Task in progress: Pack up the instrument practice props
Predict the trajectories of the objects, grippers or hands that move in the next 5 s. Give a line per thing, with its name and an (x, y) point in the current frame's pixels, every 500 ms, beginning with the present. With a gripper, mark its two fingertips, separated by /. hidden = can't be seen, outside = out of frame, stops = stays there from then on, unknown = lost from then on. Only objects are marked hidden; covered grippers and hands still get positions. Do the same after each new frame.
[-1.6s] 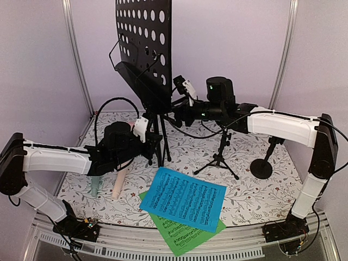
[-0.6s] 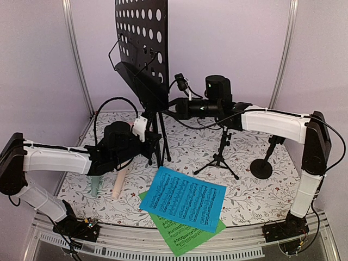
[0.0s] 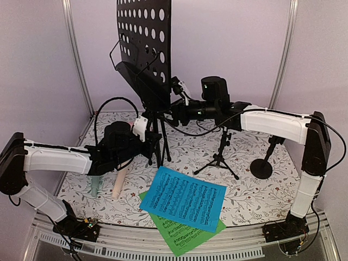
robot's right gripper: (157, 116)/(163, 111) (156, 117)/(163, 109) (159, 114)/(163, 109) (159, 112)/(162, 111) (161, 112)/(169, 110) (161, 118)/(172, 108) (158, 111)/(165, 104) (158, 107)/(165, 101) (162, 104)/(166, 101) (163, 100)/(165, 101) (162, 101)/(167, 108)

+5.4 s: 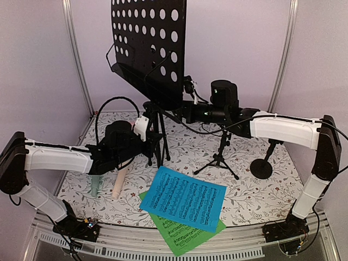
black perforated music stand: (150, 78) (147, 78) (148, 78) (148, 78) (146, 79) (145, 81) (149, 84) (157, 90) (166, 95) (165, 107) (163, 124)
robot's left gripper: (158, 134)/(160, 135) (154, 138)/(159, 141) (155, 140)/(159, 142) (156, 141)/(158, 142) (155, 140)/(157, 141) (151, 141)/(153, 143) (144, 142)/(147, 144) (137, 144)/(140, 146) (136, 151)/(138, 153) (136, 154)/(138, 155) (137, 158)/(139, 159)
robot's right gripper: (162, 111)/(172, 110) (169, 135)/(180, 128) (150, 102)/(164, 92) (143, 102)/(153, 95) (147, 94)/(149, 93) (144, 96)/(146, 94) (144, 95)/(146, 93) (146, 94)/(148, 93) (154, 104)/(156, 105) (157, 111)/(159, 113) (160, 122)/(162, 124)

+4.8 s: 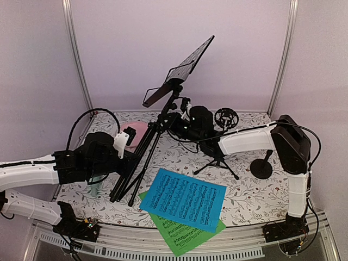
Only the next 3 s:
black perforated music stand: (163, 116) (163, 141) (164, 146) (166, 151) (165, 153) stops
small black microphone tripod with shock mount: (222, 145) (222, 145) (223, 149) (225, 153) stops
robot's left gripper: (136, 156)/(138, 157) (145, 143)/(145, 143) (146, 146)/(146, 146) (146, 145)/(146, 145) (145, 145)/(146, 145) (129, 136)/(151, 144) (116, 130)/(138, 136)
robot's right gripper: (159, 117)/(161, 119) (162, 140)/(164, 142) (164, 146)/(166, 149) (167, 154)/(174, 161) (154, 136)/(167, 147) (141, 130)/(161, 132) (197, 117)/(217, 109)

